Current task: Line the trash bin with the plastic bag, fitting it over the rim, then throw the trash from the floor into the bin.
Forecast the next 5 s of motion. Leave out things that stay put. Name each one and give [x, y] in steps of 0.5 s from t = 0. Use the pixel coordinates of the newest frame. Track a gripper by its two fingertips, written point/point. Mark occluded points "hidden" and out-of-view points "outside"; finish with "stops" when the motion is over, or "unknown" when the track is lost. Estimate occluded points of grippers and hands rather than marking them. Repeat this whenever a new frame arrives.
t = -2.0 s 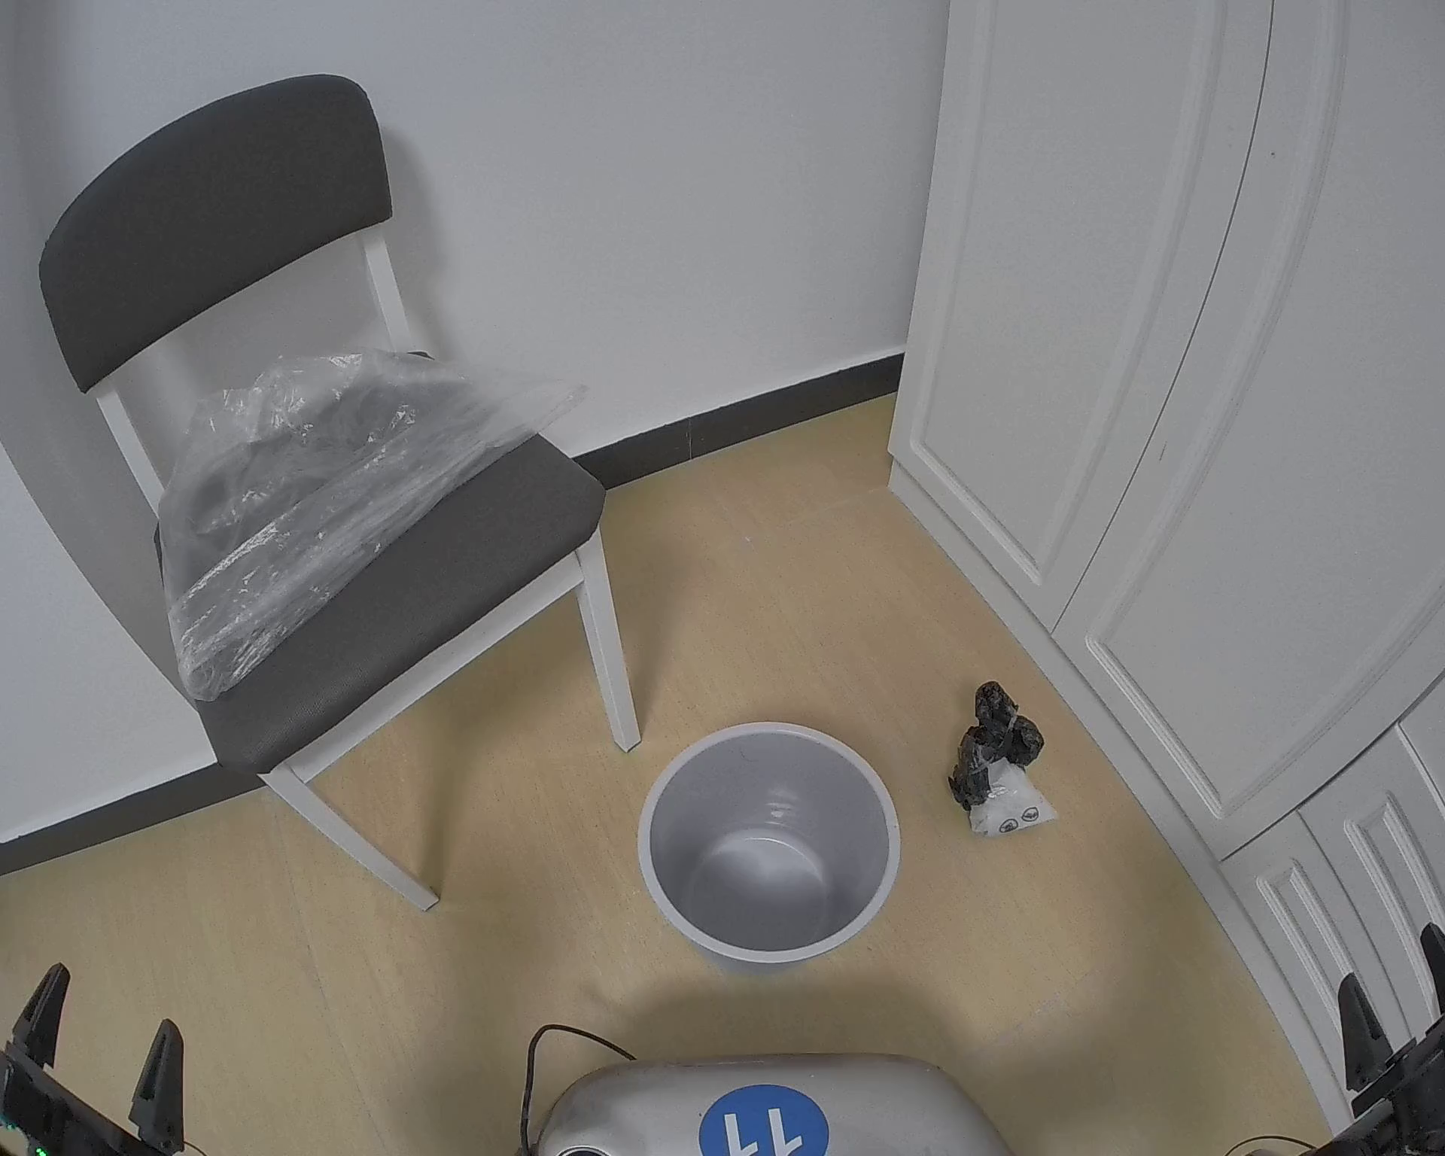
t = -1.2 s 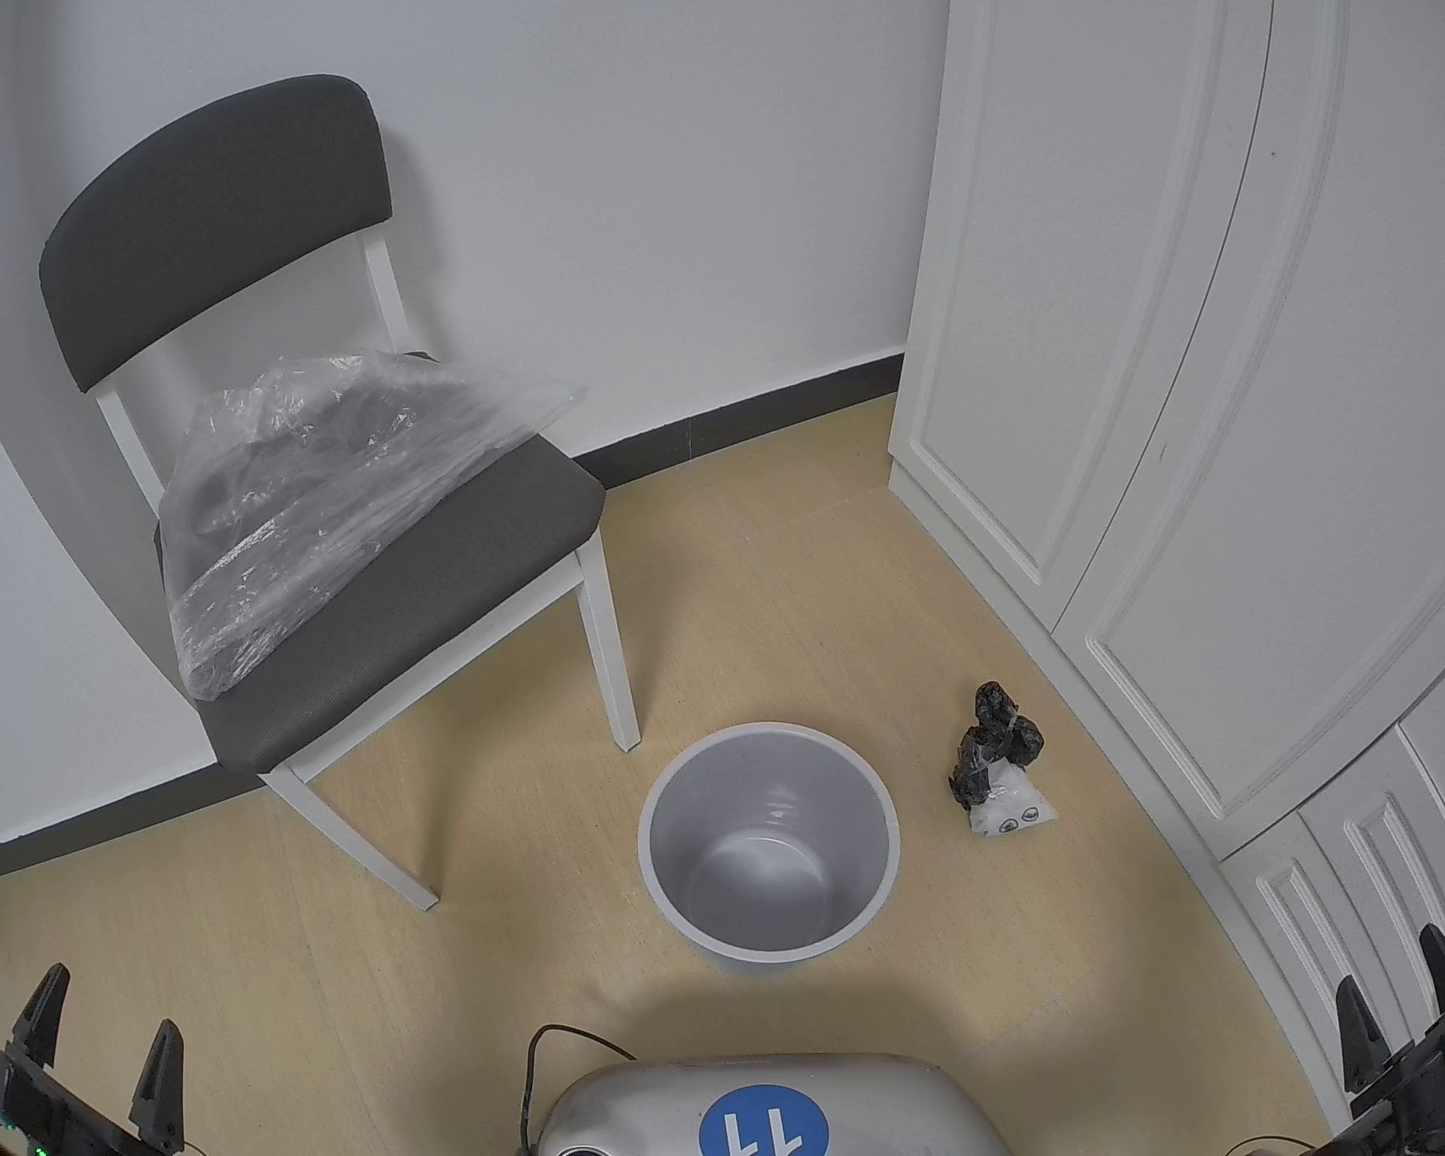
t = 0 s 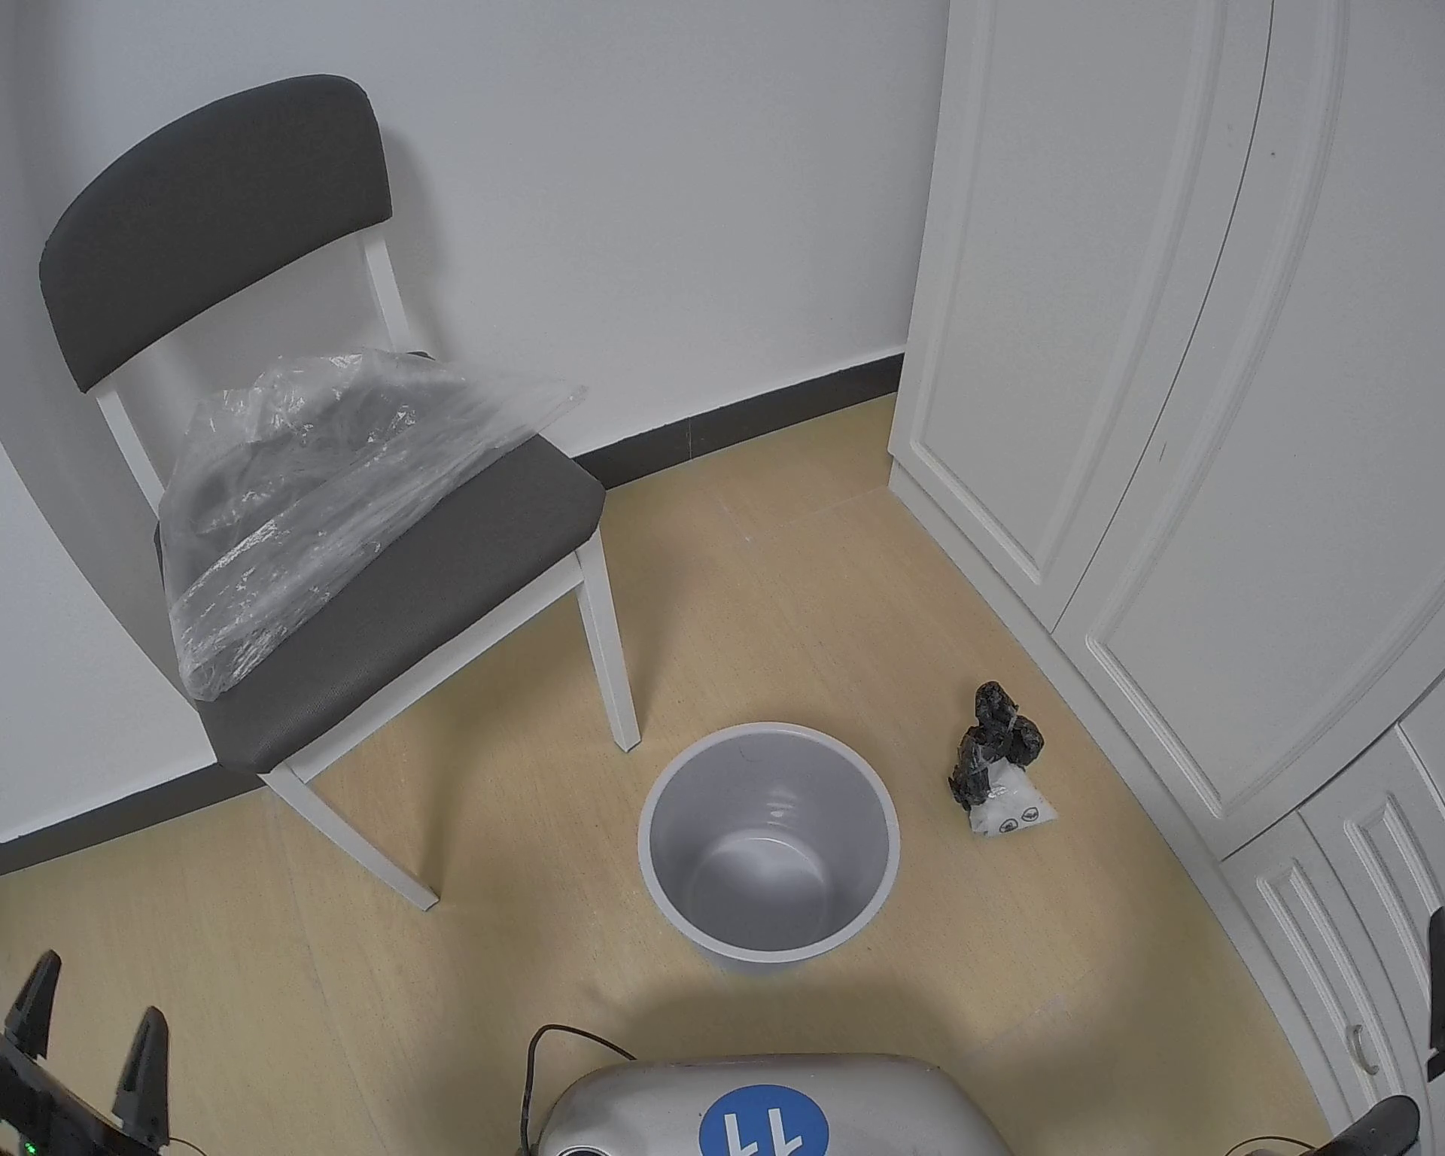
robot's left gripper: [57, 958]/[155, 1011] [7, 881]/[90, 966] [55, 751]/[147, 806] [133, 725]/[235, 760] [94, 736]/[196, 760] [110, 699]/[209, 707] [126, 717]/[222, 713] [113, 690]/[206, 674] [116, 713]/[210, 699] [117, 705]/[208, 687] [75, 638]/[166, 612]
robot's right gripper: [1438, 913]/outside outside [1408, 470]/outside [1284, 493]/[1365, 519] [1295, 471]/[1381, 509] [1286, 477]/[1374, 514] [1286, 479]/[1374, 515] [1292, 478]/[1379, 515] stops

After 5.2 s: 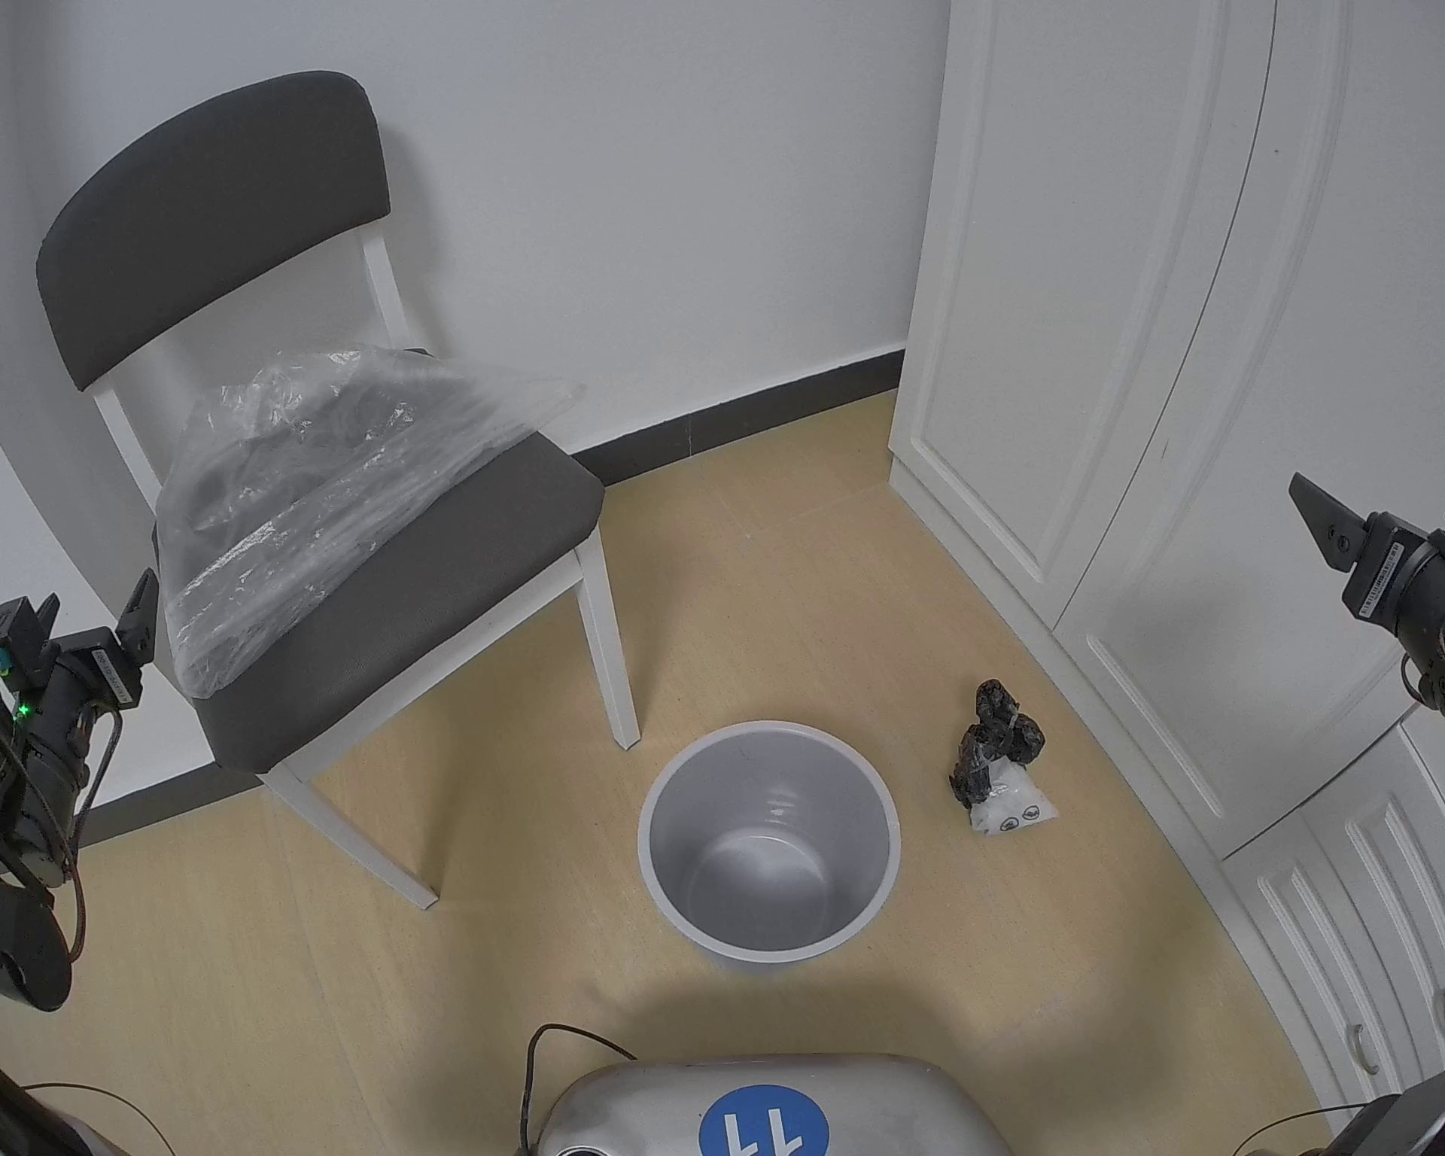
robot's left gripper: [55, 605]/[146, 579] [105, 683]/[199, 678] [125, 711]/[217, 703] [127, 691]/[217, 672] [129, 681]/[220, 660] [136, 667]/[227, 644] [105, 632]/[188, 593] [119, 660]/[203, 626] [123, 665]/[208, 631] [165, 653]/[171, 651] [148, 624]/[153, 622]
robot's right gripper: [1299, 481]/[1385, 519] [1299, 485]/[1385, 523] [1295, 493]/[1383, 528] [1294, 494]/[1381, 529] [1294, 491]/[1382, 527] [1294, 491]/[1381, 527] [1294, 489]/[1381, 525] [1295, 489]/[1382, 525] [1295, 490]/[1382, 527] [1292, 495]/[1379, 529] [1281, 534]/[1371, 555]

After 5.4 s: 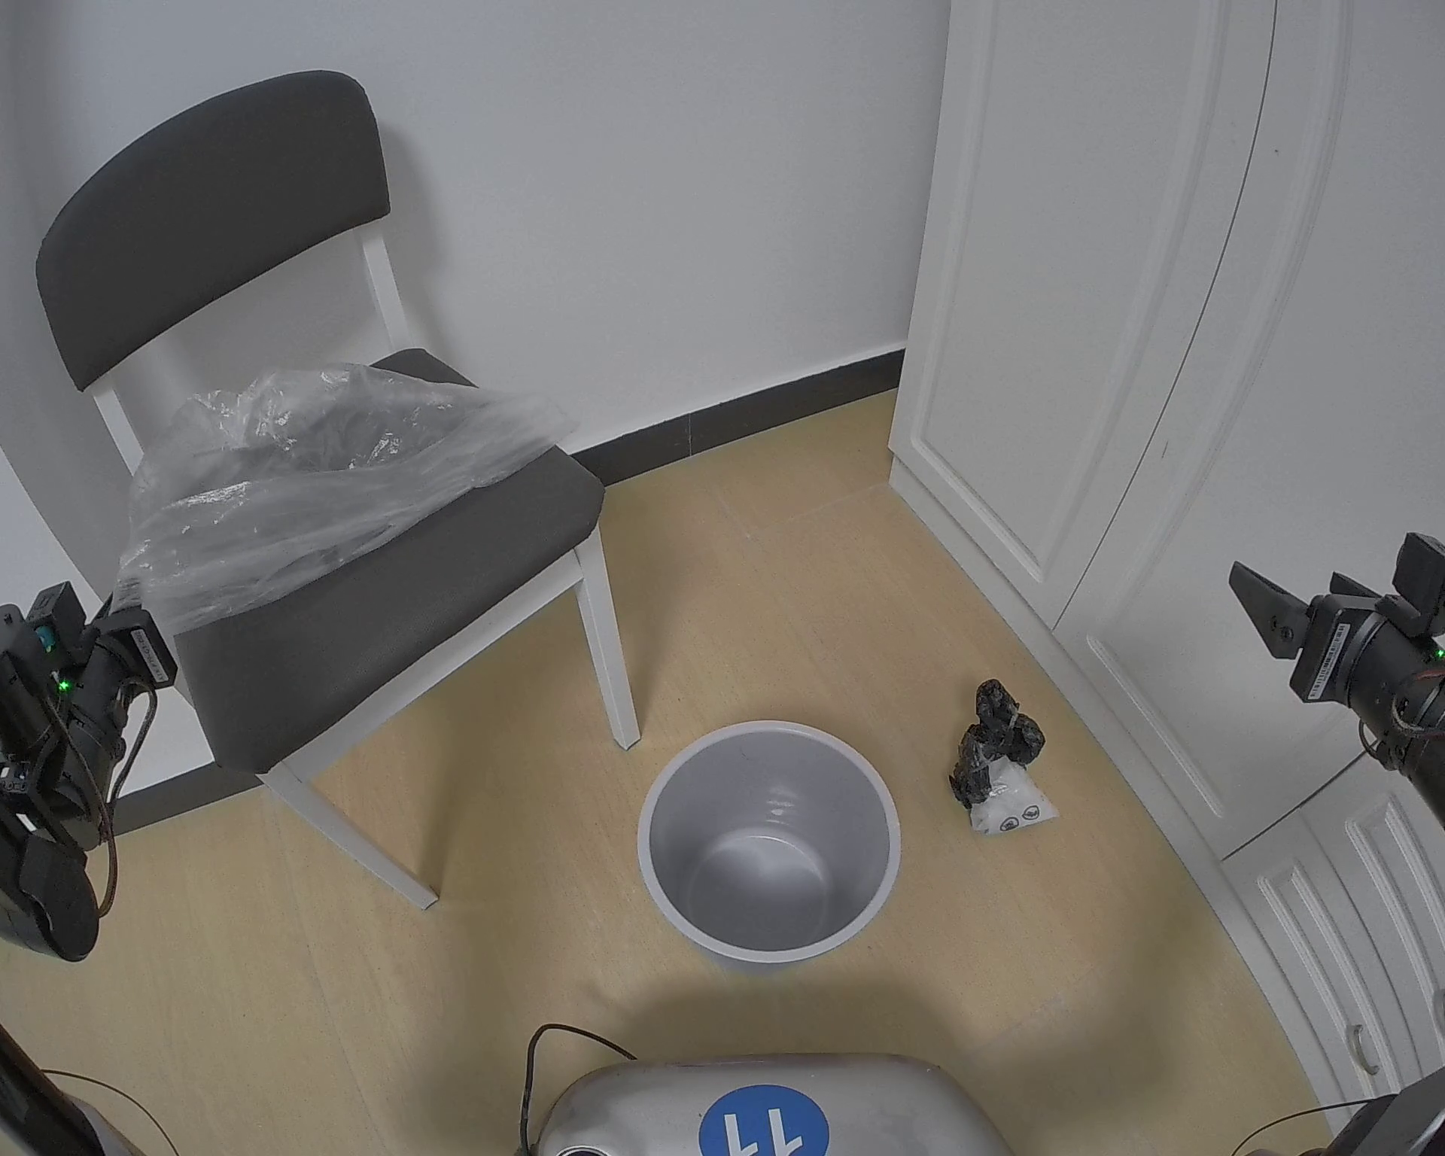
clear plastic bag: [323, 483] [323, 488] [327, 490] [364, 470] [406, 470] [434, 486] [452, 511] [466, 538] [506, 589] [524, 623] [506, 634]
robot's left gripper: [128, 588]/[133, 587] [121, 555]/[126, 553] [152, 552]/[157, 551] [221, 439]/[228, 439] [276, 417]/[283, 417] [244, 379]/[252, 379] [245, 377]/[253, 377] [288, 390]/[296, 391] [307, 381]/[316, 383] [293, 355]/[302, 357] [311, 362]/[320, 364]
robot's right gripper: [1239, 569]/[1334, 579] [1215, 605]/[1316, 598] [1213, 603]/[1313, 597] [1158, 635]/[1264, 616] [1113, 707]/[1224, 669] [1088, 749]/[1201, 699] [1071, 781]/[1185, 723] [1033, 819]/[1148, 761] [1005, 818]/[1122, 763] [943, 869]/[1061, 811] [872, 954]/[992, 873]

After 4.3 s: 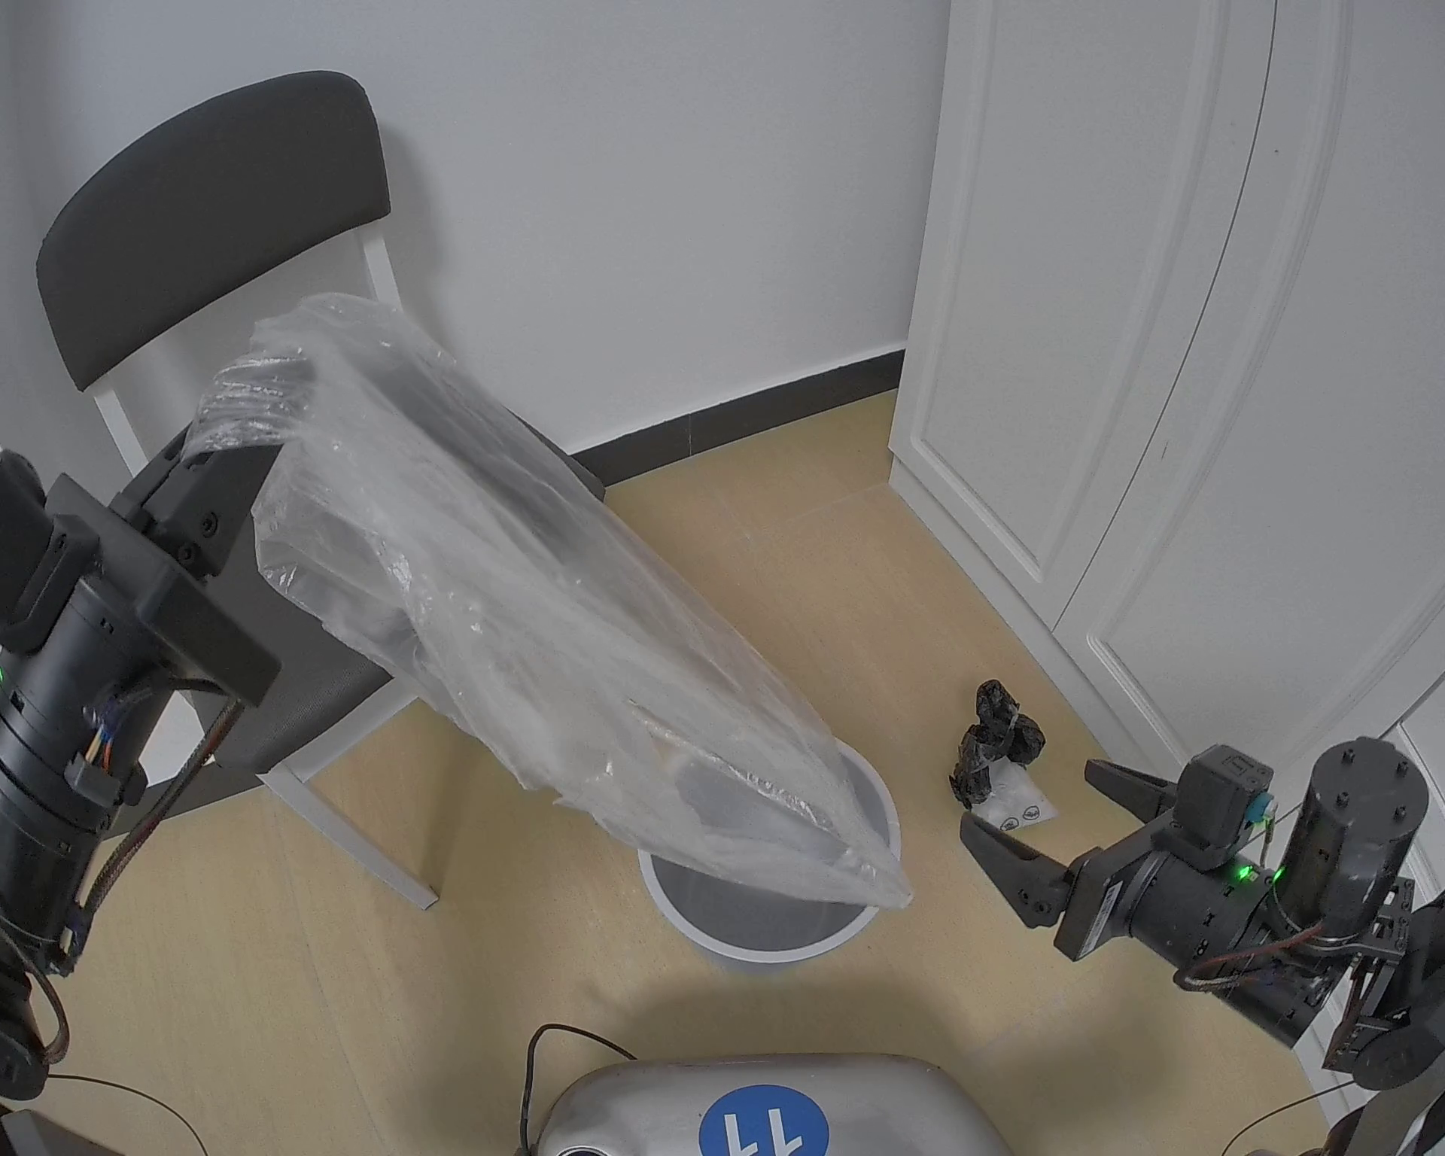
clear plastic bag: [531, 619] [513, 630] [496, 641] [478, 651] [465, 656] [461, 653] [459, 647] [460, 640] [457, 638] [452, 645] [452, 656]
robot's right gripper: [971, 818]/[1089, 768] [916, 920]/[1033, 855] [812, 976]/[940, 869] [753, 917]/[892, 834] [712, 907]/[848, 845] [725, 916]/[855, 860] [746, 923]/[869, 873] [750, 923]/[870, 878] [746, 906]/[866, 867] [724, 902]/[842, 873] [717, 909]/[834, 882]

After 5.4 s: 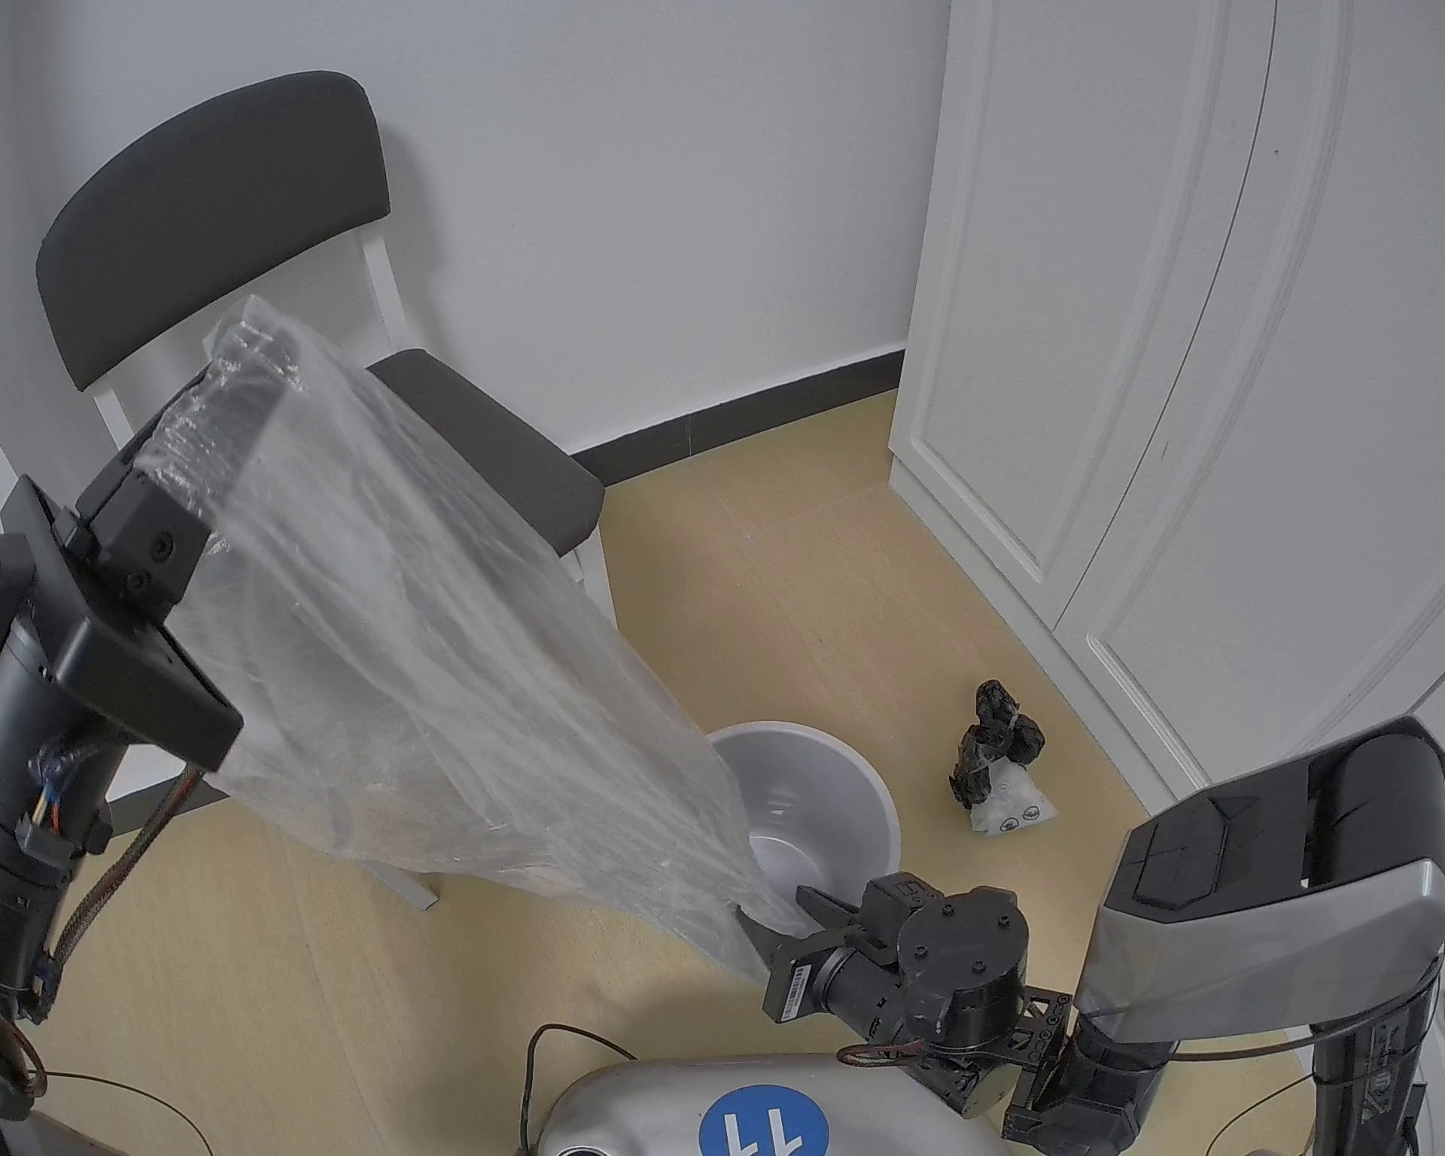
clear plastic bag: [452, 664] [500, 679] [625, 736] [697, 739] [750, 748] [733, 780] [729, 788] [725, 795] [715, 790] [756, 775] [813, 778]
robot's left gripper: [275, 342]/[283, 345] [307, 372]/[316, 375] [417, 544]/[427, 551] [485, 611]/[492, 621] [507, 576]/[510, 586] [475, 632]/[479, 640] [457, 640]/[460, 648] [474, 681]/[476, 688] [435, 696]/[437, 703] [491, 658]/[497, 668] [610, 625]/[618, 633]
robot's right gripper: [744, 904]/[800, 893] [808, 811]/[814, 811] [914, 681]/[920, 681] [966, 660]/[972, 660] [989, 616]/[996, 616] [974, 622]/[981, 621] [973, 619]/[979, 619] [962, 611]/[968, 610] [940, 610]/[947, 609] [983, 599]/[989, 599] [1013, 613]/[1018, 613]

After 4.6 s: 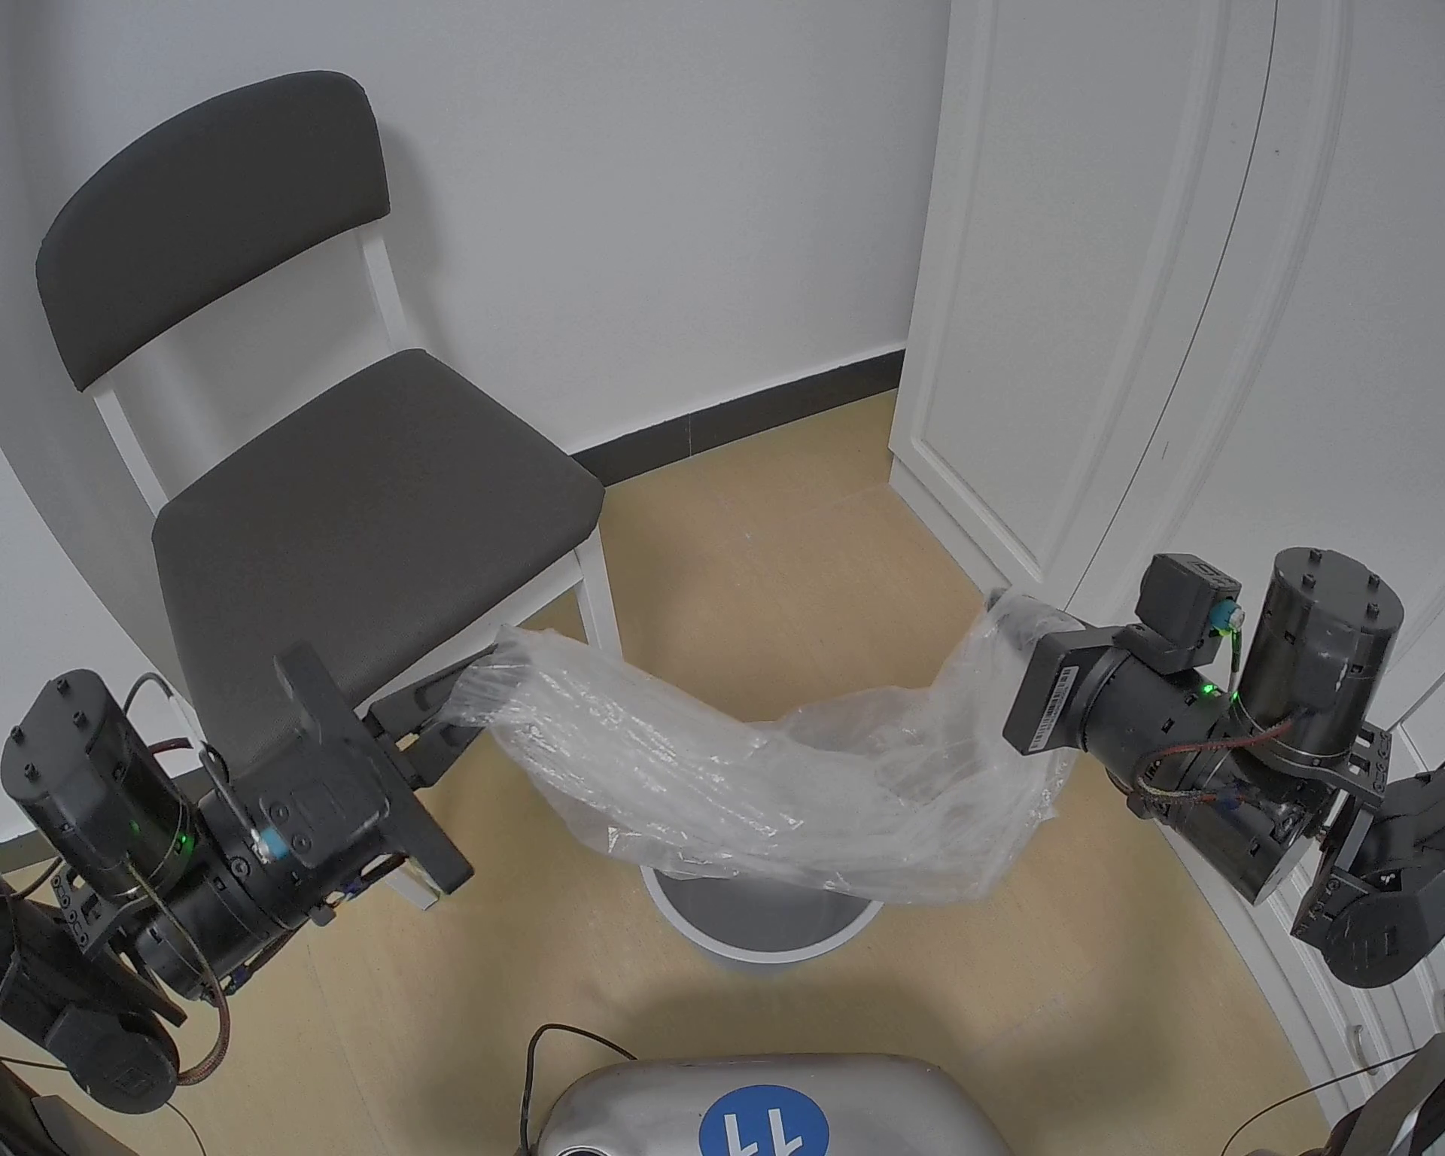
clear plastic bag: [768, 772] [824, 779] [833, 796] [854, 823] [833, 888] [819, 870] [810, 843] [803, 838] [810, 834] [821, 837] [806, 851]
robot's left gripper: [514, 650]/[521, 660] [620, 630]/[629, 638] [592, 687]/[597, 696] [675, 707]/[681, 717] [824, 795]/[830, 804] [788, 700]/[796, 707] [786, 681]/[794, 687] [761, 681]/[768, 685] [793, 680]/[799, 682] [821, 674]/[827, 676] [764, 714]/[769, 715]
robot's right gripper: [996, 600]/[1002, 599] [1013, 615]/[1019, 615] [1019, 615]/[1025, 615] [987, 634]/[993, 634] [890, 752]/[896, 749] [920, 778]/[926, 774] [927, 748]/[933, 746] [874, 740]/[880, 738] [887, 765]/[893, 763] [890, 757]/[895, 755] [858, 781]/[863, 779]

